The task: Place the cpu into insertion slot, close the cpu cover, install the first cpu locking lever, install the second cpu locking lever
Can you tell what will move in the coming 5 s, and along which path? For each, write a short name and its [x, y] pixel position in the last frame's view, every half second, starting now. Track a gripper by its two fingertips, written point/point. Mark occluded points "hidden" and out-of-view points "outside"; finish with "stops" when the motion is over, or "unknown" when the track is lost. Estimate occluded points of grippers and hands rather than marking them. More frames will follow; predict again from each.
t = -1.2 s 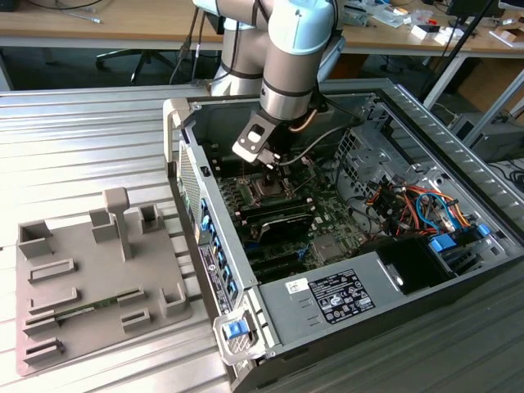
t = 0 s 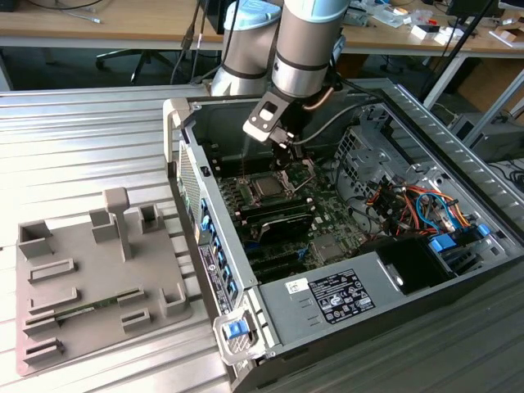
gripper: [280, 165]/[280, 165] [281, 163]/[281, 163] [281, 163]/[281, 163] [281, 163]/[280, 163] [273, 166]/[273, 165] [274, 166]/[273, 166] [280, 166]/[280, 166] [290, 164]/[290, 164] [296, 161]/[295, 161] [303, 160]/[303, 160] [308, 158]/[308, 158]

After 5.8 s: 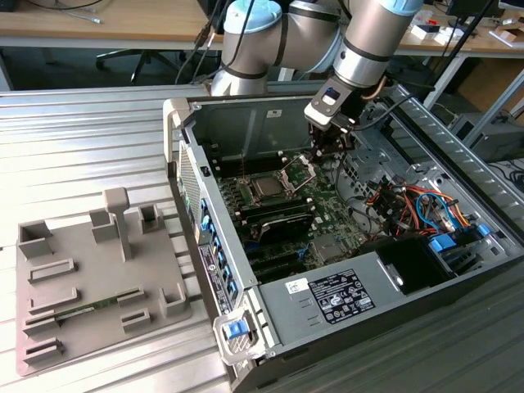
metal CPU socket cover: [298, 173] [298, 173] [298, 173] [298, 172] [297, 171] [295, 171] [291, 170] [287, 170] [283, 170] [280, 172] [276, 174]
gripper: [315, 157]/[315, 156] [320, 156]/[320, 156] [323, 155]/[323, 155] [321, 158]/[321, 158] [317, 158]/[317, 158] [312, 159]/[312, 159] [304, 160]/[304, 160] [299, 161]/[299, 161] [295, 163]/[295, 162] [290, 166]/[290, 166] [281, 171]/[280, 171]

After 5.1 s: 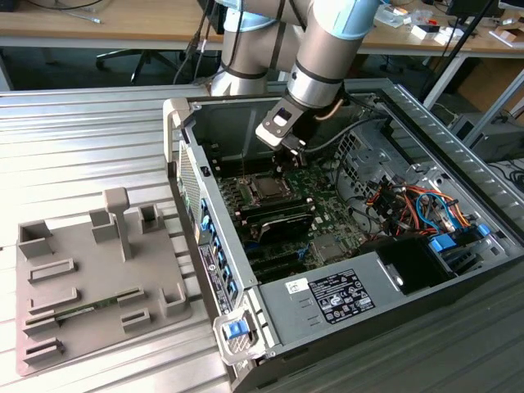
metal CPU socket cover: [275, 174] [272, 179] [270, 183] stops
gripper: [277, 172]/[277, 172] [271, 178]/[271, 178] [269, 181]/[269, 180] [264, 183]/[264, 182] [263, 184]/[263, 184] [264, 183]/[264, 183] [270, 181]/[270, 181] [274, 178]/[274, 178] [277, 172]/[276, 172] stops

